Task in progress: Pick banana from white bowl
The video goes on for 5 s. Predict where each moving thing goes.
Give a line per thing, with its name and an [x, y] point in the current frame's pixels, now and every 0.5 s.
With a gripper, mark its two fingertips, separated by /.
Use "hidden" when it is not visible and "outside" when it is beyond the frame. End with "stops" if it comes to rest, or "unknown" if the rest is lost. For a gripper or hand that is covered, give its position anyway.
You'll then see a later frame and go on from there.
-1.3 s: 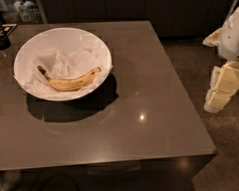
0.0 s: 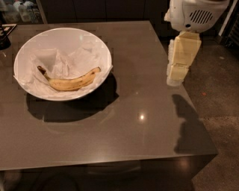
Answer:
robot gripper: [174, 84]/[168, 19] [162, 82]/[156, 18] [139, 79]/[130, 18] [128, 79]/[118, 21] [118, 79]/[107, 23] [103, 76]/[90, 28] [91, 78]/[79, 41] [84, 81]/[75, 51] [80, 84]/[75, 57] [80, 87]/[76, 63] [83, 90]/[79, 67]

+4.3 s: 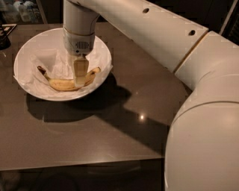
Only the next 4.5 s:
yellow banana: [70, 83] [70, 83] [70, 83] [70, 83] [70, 83] [70, 82] [70, 78] [67, 71] stops
robot gripper: [80, 86]/[75, 61] [82, 89]/[78, 66] [84, 90]/[80, 70] [84, 91]/[81, 73] [83, 90]/[80, 76] [83, 89]/[81, 76] [86, 84]/[83, 72] [84, 78]/[80, 65] [85, 78]/[81, 64] [87, 80]/[82, 65]

